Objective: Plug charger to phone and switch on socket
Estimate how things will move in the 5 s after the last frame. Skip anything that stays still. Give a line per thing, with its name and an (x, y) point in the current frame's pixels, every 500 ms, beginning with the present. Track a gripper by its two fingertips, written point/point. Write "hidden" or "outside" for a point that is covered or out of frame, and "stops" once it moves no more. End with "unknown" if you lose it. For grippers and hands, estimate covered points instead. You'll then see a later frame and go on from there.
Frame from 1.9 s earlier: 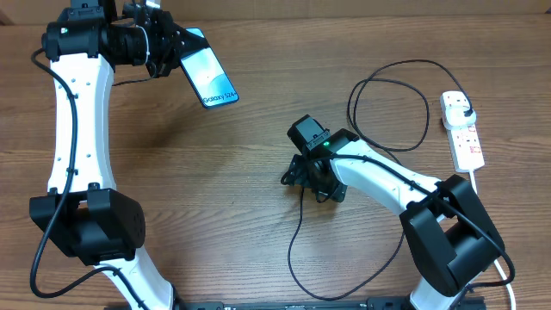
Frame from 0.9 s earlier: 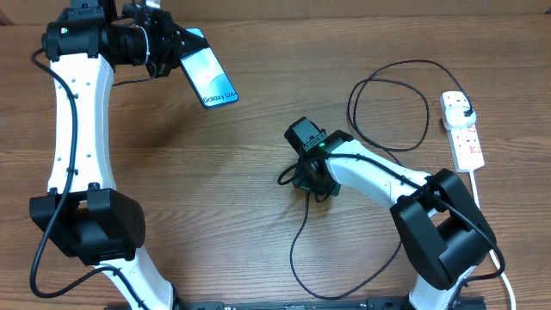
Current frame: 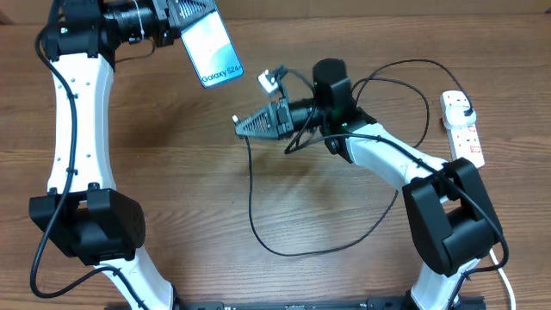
blue Galaxy smartphone: (211, 46) (211, 37) (216, 38) (220, 40) (220, 40) (224, 41) (226, 41) (226, 41) (224, 39) (221, 33) (219, 28)
black charger cable: (358, 151) (351, 146) (349, 144) (348, 143) stops
robot's left gripper: (211, 8)/(211, 7) outside outside outside outside (224, 1)/(224, 1) (229, 2)/(229, 1) (229, 2)/(229, 2) (228, 0)/outside outside outside
robot's right gripper: (238, 131)/(238, 131) (233, 103)/(233, 103) (233, 94)/(233, 94) (233, 94)/(233, 94) (236, 93)/(236, 93) (236, 94)/(236, 94) (239, 95)/(239, 95) (241, 94)/(241, 94) (240, 90)/(240, 90) (241, 81)/(241, 81) (241, 73)/(241, 73)

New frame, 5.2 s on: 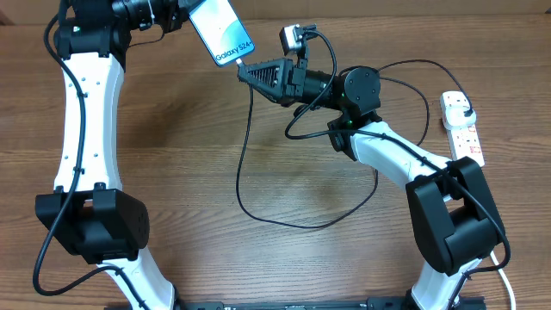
blue Galaxy smartphone: (219, 27) (219, 26) (219, 24) (218, 19) (221, 23) (228, 33) (197, 34) (228, 74) (275, 116) (291, 133) (284, 133)
black charger cable: (348, 139) (349, 139) (349, 139) (347, 137) (346, 137) (346, 139) (340, 139) (345, 146) (353, 152) stops
robot's left gripper: outside outside outside outside outside outside outside (227, 51)/(228, 51) (281, 98)/(281, 98) (296, 117)/(296, 116) (287, 115)/(287, 115)
robot's right gripper: (242, 71)/(242, 71) (242, 69)/(242, 69) (243, 66)/(243, 66) (240, 57)/(240, 57) (238, 62)/(238, 63) (258, 39)/(246, 56) (283, 75)/(292, 106) (329, 102)/(353, 128) (342, 96)/(372, 121) (343, 104)/(374, 128) (343, 106)/(374, 129)

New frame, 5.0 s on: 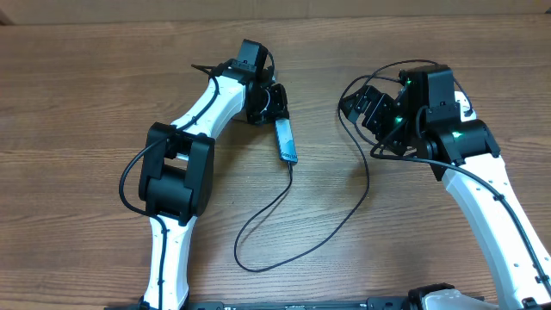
robot's left gripper: (287, 115)/(287, 115) (284, 116)/(287, 114) (283, 116)/(287, 114) (281, 116)/(288, 114) (280, 117)/(289, 113) (277, 118)/(292, 112) (246, 123)/(280, 114) (191, 78)/(240, 74) (183, 80)/(234, 76) stops
robot's right gripper: (343, 106)/(374, 129) (343, 106)/(374, 130) (343, 108)/(375, 131) (343, 108)/(375, 131) (343, 108)/(375, 131) (343, 108)/(374, 131) (343, 109)/(375, 133) (343, 110)/(375, 133) (356, 107)/(388, 130) (476, 88)/(506, 121) (478, 97)/(505, 126)

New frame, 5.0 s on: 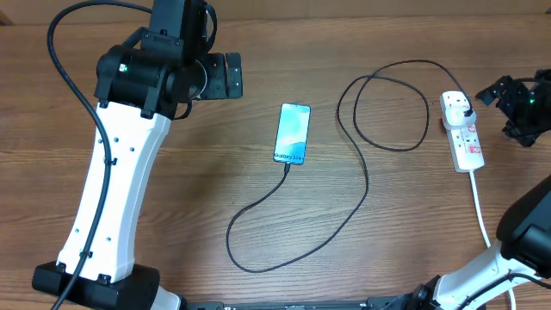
robot's right gripper: (478, 97)/(505, 126) (459, 101)/(484, 126) (451, 100)/(477, 123) (451, 100)/(478, 122) (447, 104)/(473, 126) (447, 106)/(471, 126) (445, 107)/(469, 127) (441, 106)/(467, 127) (444, 109)/(472, 133) (463, 96)/(495, 124) (471, 90)/(505, 121)

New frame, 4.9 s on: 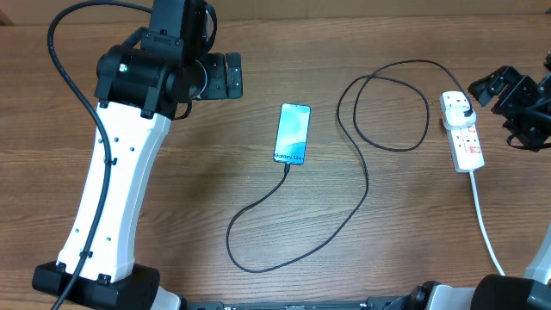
robot's left gripper: (182, 80)/(234, 77) (182, 80)/(234, 77) (182, 80)/(234, 77) (182, 80)/(234, 77) (171, 76)/(224, 73) (152, 67)/(208, 60) (123, 111)/(177, 112) (117, 156)/(167, 155) (135, 174)/(181, 170) (145, 184)/(190, 180) (147, 183)/(193, 181)

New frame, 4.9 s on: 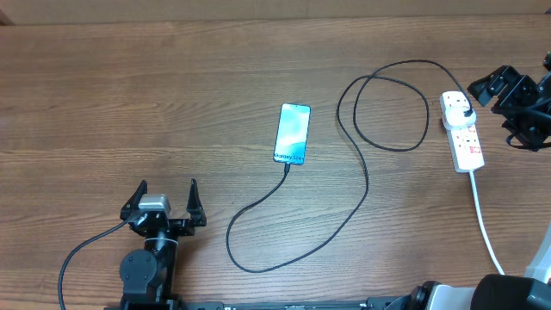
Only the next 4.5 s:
robot's right gripper: (471, 90)/(504, 121) (471, 90)/(504, 121) (471, 90)/(504, 121) (477, 79)/(512, 109) (416, 72)/(456, 80) (396, 149)/(438, 142) (393, 172)/(434, 166) (389, 177)/(431, 170) stops

